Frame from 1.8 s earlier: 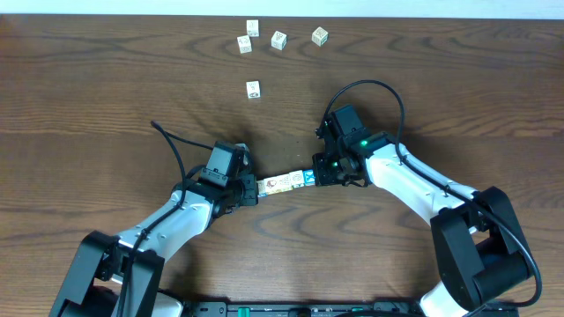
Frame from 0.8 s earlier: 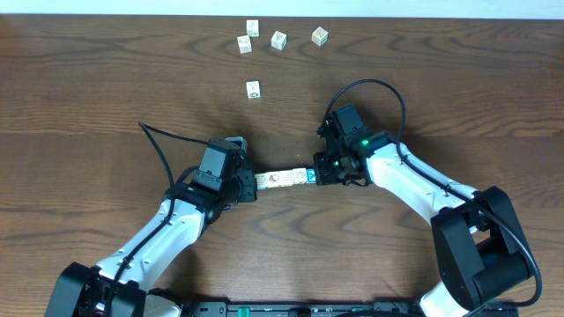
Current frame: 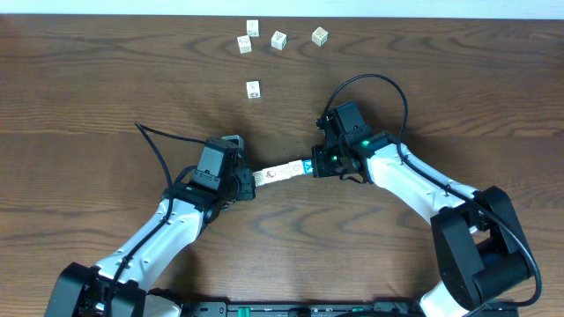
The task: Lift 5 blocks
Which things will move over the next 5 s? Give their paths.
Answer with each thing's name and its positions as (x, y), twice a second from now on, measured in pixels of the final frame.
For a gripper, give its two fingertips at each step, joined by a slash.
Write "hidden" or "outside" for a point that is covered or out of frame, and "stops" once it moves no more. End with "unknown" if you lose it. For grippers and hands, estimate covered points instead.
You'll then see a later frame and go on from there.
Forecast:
wooden block with red side: (258, 178) (258, 178) (258, 178) (258, 179) (258, 172) (258, 169) (258, 167) (257, 164) (257, 163) stops
wooden block with red drawing: (270, 175) (269, 175) (269, 175) (269, 174) (269, 170) (270, 167) (270, 166) (270, 164) (270, 162) stops
wooden block with faint drawing: (283, 172) (282, 172) (282, 172) (281, 171) (283, 168) (284, 166) (284, 166) (284, 163) (284, 162) stops
wooden block with yellow side: (296, 168) (296, 168) (295, 167) (295, 167) (296, 165) (298, 164) (298, 164) (299, 162) (298, 160) stops
robot's left gripper: (249, 177)/(250, 177) (248, 177)/(250, 177) (248, 177)/(250, 177) (249, 177)/(250, 177) (250, 168)/(251, 168) (249, 166)/(251, 166) (249, 164)/(250, 164) (249, 160)/(250, 160) stops

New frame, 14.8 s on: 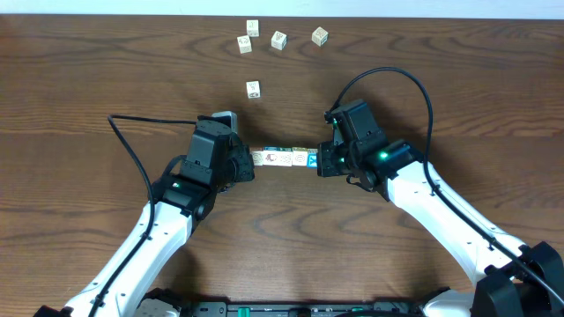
robot's left gripper: (248, 152)/(249, 152) (248, 154)/(249, 154) (248, 155)/(249, 154) (248, 156)/(249, 156) (250, 159)/(251, 158) (250, 160)/(252, 160) stops

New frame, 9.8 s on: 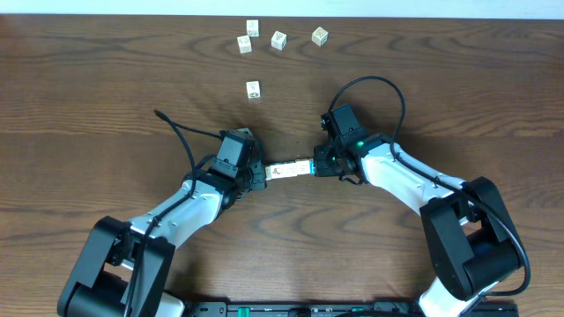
wooden block with yellow side: (303, 167) (303, 167) (302, 167) (302, 167) (302, 170) (301, 174) (302, 176) stops
wooden block with blue X: (316, 166) (316, 166) (314, 166) (314, 166) (314, 170) (314, 174) (315, 176) stops
robot's left gripper: (257, 170)/(259, 170) (257, 170)/(258, 170) (256, 170)/(257, 170) (256, 170)/(257, 170) (254, 174)/(255, 174) (254, 174)/(255, 174) (252, 175)/(256, 175) (253, 178)/(256, 177) (250, 181)/(254, 180) (250, 181)/(254, 180) (243, 178)/(247, 177)
robot's right gripper: (319, 163)/(319, 163) (320, 164)/(320, 164) (319, 164)/(319, 164) (320, 163)/(320, 163) (319, 168)/(319, 168) (321, 176)/(323, 176) (322, 176)/(325, 175) (323, 178)/(323, 178) (323, 179)/(323, 179) (328, 178)/(328, 178) (358, 171)/(358, 171)

